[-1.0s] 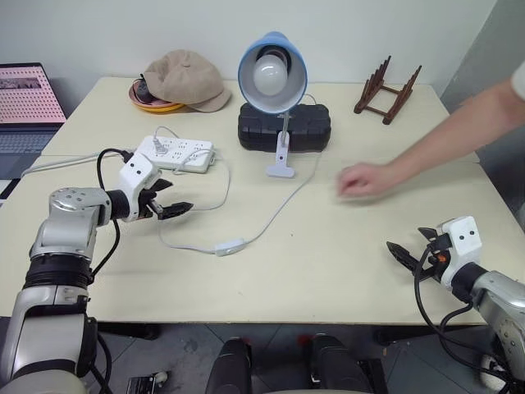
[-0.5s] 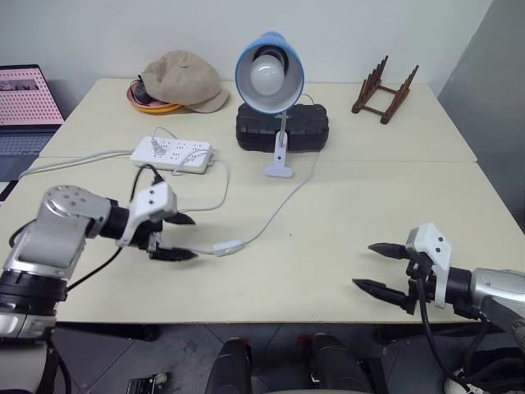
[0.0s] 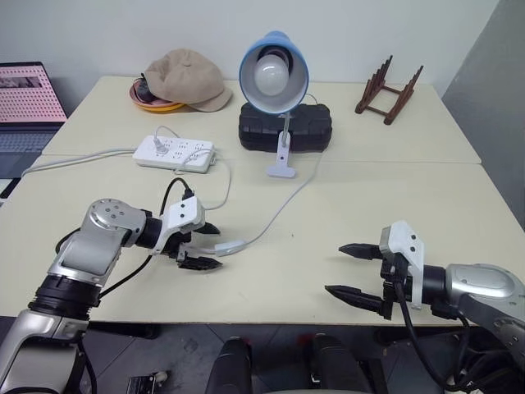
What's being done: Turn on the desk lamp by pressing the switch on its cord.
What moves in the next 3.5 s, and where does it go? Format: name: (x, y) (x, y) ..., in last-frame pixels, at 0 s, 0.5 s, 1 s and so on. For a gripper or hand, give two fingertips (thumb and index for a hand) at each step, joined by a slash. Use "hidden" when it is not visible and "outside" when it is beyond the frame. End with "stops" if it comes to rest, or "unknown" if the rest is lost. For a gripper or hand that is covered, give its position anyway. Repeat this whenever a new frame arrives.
white inline cord switch: (230, 247) (230, 247) (268, 224) (295, 218) (297, 216) (300, 215) (298, 214) (291, 218)
left gripper: (223, 264)/(221, 232) (223, 258)/(222, 244) (266, 238)/(262, 232) (294, 235)/(289, 231) (297, 234)/(291, 230) (299, 235)/(293, 231) (298, 235)/(292, 231) (289, 235)/(284, 231)
right gripper: (325, 286)/(338, 249) (326, 287)/(341, 252) (315, 259)/(328, 243) (305, 199)/(315, 217) (291, 208)/(302, 223) (288, 213)/(297, 224) (294, 218)/(301, 223) (319, 231)/(330, 227)
human hand: outside outside (515, 202)/(506, 200) (503, 202)/(497, 199) (498, 196)/(491, 192) (495, 195)/(489, 190) (498, 197)/(492, 192) (509, 206)/(502, 201)

